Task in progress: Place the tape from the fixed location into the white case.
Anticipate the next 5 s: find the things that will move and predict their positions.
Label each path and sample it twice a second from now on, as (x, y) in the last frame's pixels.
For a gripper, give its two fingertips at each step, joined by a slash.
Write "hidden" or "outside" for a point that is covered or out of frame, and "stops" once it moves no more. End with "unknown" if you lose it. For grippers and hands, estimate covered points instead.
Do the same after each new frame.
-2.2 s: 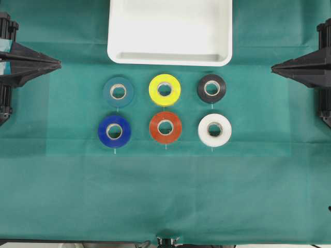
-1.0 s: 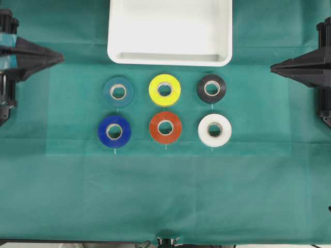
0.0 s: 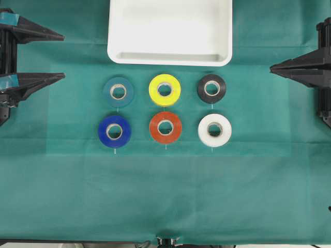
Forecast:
left gripper: (65, 38)/(65, 75) (70, 34)/(72, 72) (75, 30)/(78, 68) (125, 26)/(129, 63) (195, 23)/(200, 60) (228, 29)/(231, 67) (227, 35)/(227, 75) (226, 42)/(223, 83) (226, 47)/(219, 88) (227, 50)/(216, 91) (229, 58)/(213, 96)

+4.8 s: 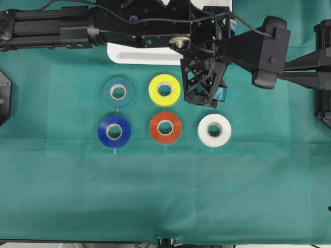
left gripper: (228, 52)/(215, 92) (230, 62)/(211, 99) (230, 65)/(208, 101) (227, 69)/(205, 104) (222, 72)/(202, 105) (221, 73)/(201, 106) (221, 74)/(201, 107) (220, 75)/(201, 106) (219, 77)/(204, 101) stops
right gripper: (267, 70)/(267, 74) (267, 70)/(267, 74) (266, 70)/(266, 74) (266, 71)/(266, 74) (265, 71)/(265, 74) (264, 72)/(264, 75) (262, 72)/(262, 76) (261, 73)/(261, 76) stops

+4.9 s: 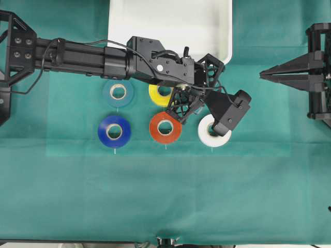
black tape roll: hidden hidden hidden hidden hidden hidden hidden hidden (217, 11) (200, 9) (173, 8)
left gripper: (219, 77)/(204, 101) (222, 70)/(207, 95) (225, 64)/(209, 90) (230, 57)/(212, 86) (230, 55)/(213, 84) (230, 50)/(213, 80) (229, 35)/(213, 63) (228, 16)/(212, 43) (225, 0)/(209, 26) (207, 0)/(194, 24) (178, 1)/(167, 23)

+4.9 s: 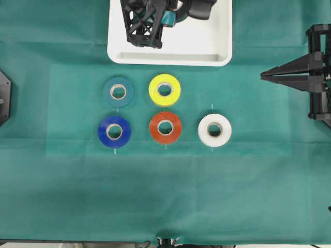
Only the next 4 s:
black tape roll: (173, 7) (171, 13) (168, 19) (166, 24) (165, 26) stops
left gripper: (179, 0)/(168, 22) (176, 4)/(166, 27) (173, 7)/(164, 33) (170, 10)/(162, 37) (168, 13)/(161, 39) (168, 14)/(161, 40) (170, 10)/(160, 46) (169, 9)/(159, 46) (164, 7)/(154, 44)

